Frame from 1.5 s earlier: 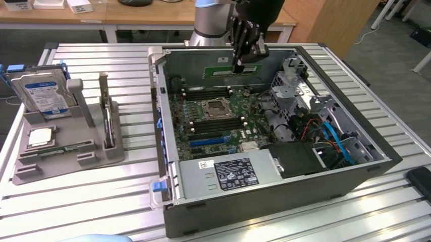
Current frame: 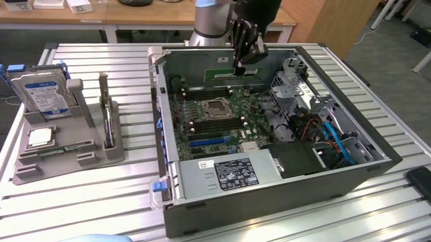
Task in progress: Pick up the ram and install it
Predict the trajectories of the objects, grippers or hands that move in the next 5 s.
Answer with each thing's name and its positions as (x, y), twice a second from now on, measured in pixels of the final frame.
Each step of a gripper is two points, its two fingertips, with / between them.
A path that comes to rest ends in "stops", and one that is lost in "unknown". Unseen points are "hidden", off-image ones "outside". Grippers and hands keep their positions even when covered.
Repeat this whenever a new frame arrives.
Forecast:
green RAM stick: (234, 73) (233, 76) (232, 78) (231, 80) (230, 83) (229, 85) (228, 88) (228, 91) (227, 93) stops
gripper: (234, 73)/(235, 74) (233, 75)/(234, 76) (233, 77)/(233, 78) (232, 80)/(232, 81) (231, 82)/(232, 83) (230, 85)/(231, 86) (230, 88)/(230, 89) (229, 91)/(230, 92) (229, 93)/(229, 94) stops

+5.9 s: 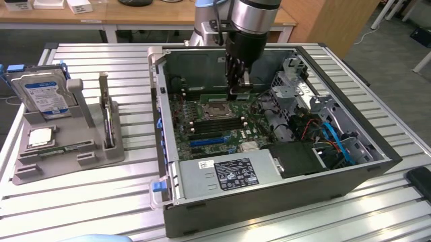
green RAM stick: (226, 99) (225, 100) (224, 102) (225, 103) (226, 103) (225, 104) (225, 105) (223, 107) (223, 109) stops
gripper: (228, 98)/(228, 99) (227, 100)/(227, 101) (226, 101)/(226, 102) (227, 101)/(227, 102) (228, 101)/(228, 102) (227, 101)/(228, 102) (227, 103)/(227, 104) (226, 106)/(226, 106) (224, 108)/(225, 108) stops

